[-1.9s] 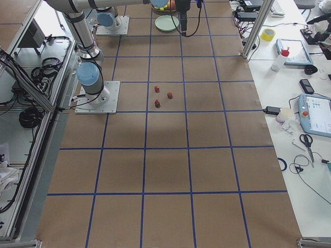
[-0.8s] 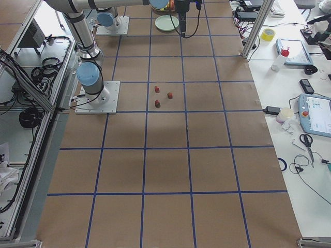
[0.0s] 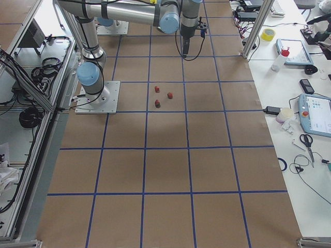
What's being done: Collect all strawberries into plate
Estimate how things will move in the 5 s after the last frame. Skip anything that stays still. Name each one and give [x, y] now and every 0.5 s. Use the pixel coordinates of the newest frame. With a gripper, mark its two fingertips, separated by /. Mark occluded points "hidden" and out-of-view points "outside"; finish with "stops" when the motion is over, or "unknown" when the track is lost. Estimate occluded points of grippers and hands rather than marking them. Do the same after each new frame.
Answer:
red strawberry: [170, 96] [170, 96] [170, 96] [170, 96] [170, 95] [172, 89] [176, 70] [169, 54] [169, 44] stops
robot's right gripper: [185, 56]/[184, 66] [178, 79]/[177, 89] [172, 85]/[171, 96] [170, 90]/[169, 99] [169, 93]/[169, 98] [174, 89]/[174, 92] [176, 68]/[175, 72] [169, 53]/[169, 56] [169, 43]/[168, 46] [169, 42]/[166, 48] [172, 41]/[170, 49]

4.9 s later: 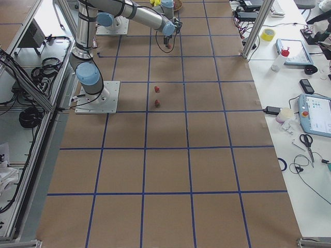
red strawberry: [157, 89] [157, 89] [157, 89] [157, 89] [157, 89] [157, 89] [157, 89] [158, 86] [161, 79] [167, 59] [171, 51]
robot's right gripper: [171, 39]/[168, 47] [176, 46]/[174, 54] [174, 63]/[173, 71] [166, 74]/[167, 83] [160, 82]/[160, 91] [158, 85]/[158, 93] [157, 87]/[157, 94] [155, 89]/[155, 93] [163, 76]/[163, 80] [169, 55]/[168, 59] [170, 48]/[168, 52]

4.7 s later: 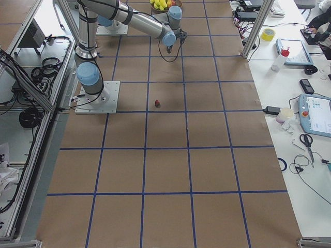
red strawberry: [157, 103] [157, 103] [157, 103] [157, 103] [157, 103] [157, 103] [157, 103] [156, 103] [156, 102] [157, 98] [160, 89]
robot's left gripper: outside/[175, 1] outside/[175, 4] outside/[177, 4] outside/[177, 4] outside/[177, 6] stops
robot's right gripper: [170, 49]/[169, 53] [170, 48]/[167, 53] [171, 46]/[168, 54] [171, 55]/[169, 63] [165, 78]/[164, 86] [163, 93]/[162, 102] [160, 98]/[159, 107] [159, 101]/[158, 106] [158, 101]/[157, 106] [158, 100]/[157, 103] [162, 89]/[162, 93]

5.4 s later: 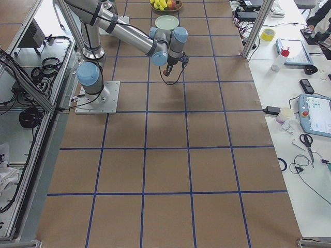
red strawberry: [165, 72] [165, 62] [164, 52] [164, 44] [165, 48] stops
robot's left gripper: outside/[177, 5] [176, 0]/[177, 8] [175, 2]/[177, 9] [174, 3]/[176, 10] [174, 3]/[176, 10] [174, 5]/[176, 12] [175, 10]/[177, 16] [175, 24]/[179, 29] [171, 36]/[174, 42] [169, 40]/[172, 46] [167, 42]/[170, 48]
robot's right gripper: [168, 72]/[167, 75] [171, 54]/[170, 57] [168, 45]/[166, 48] [165, 45]/[163, 47] [166, 43]/[162, 49] [170, 38]/[166, 44] [173, 32]/[171, 38] [173, 27]/[172, 35] [174, 22]/[173, 31] [177, 21]/[177, 31] [182, 25]/[182, 36]

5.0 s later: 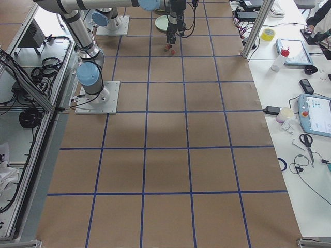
red strawberry: [169, 46] [172, 43] [174, 41] hidden hidden hidden [163, 21] stops
robot's left gripper: [167, 42]/[170, 48] [169, 45]/[170, 47] [178, 34]/[179, 36] [181, 15]/[182, 18] [173, 12]/[174, 15] [171, 11]/[173, 16] [172, 10]/[176, 17] [173, 18]/[178, 24] [171, 30]/[177, 35] [167, 37]/[173, 42] [165, 41]/[170, 46]

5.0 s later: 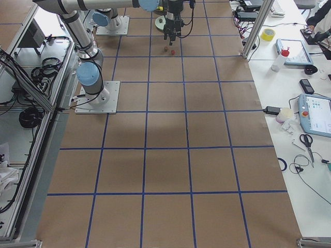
red strawberry: [166, 49] [166, 49] [169, 45] [173, 41] hidden hidden hidden [172, 21] stops
robot's left gripper: [165, 41]/[170, 46] [164, 44]/[169, 48] [165, 47]/[167, 49] [169, 44]/[171, 45] [177, 26]/[179, 28] [174, 14]/[175, 16] [170, 12]/[172, 17] [174, 18]/[179, 23] [174, 29]/[181, 33] [171, 40]/[179, 44] [170, 47]/[178, 51]

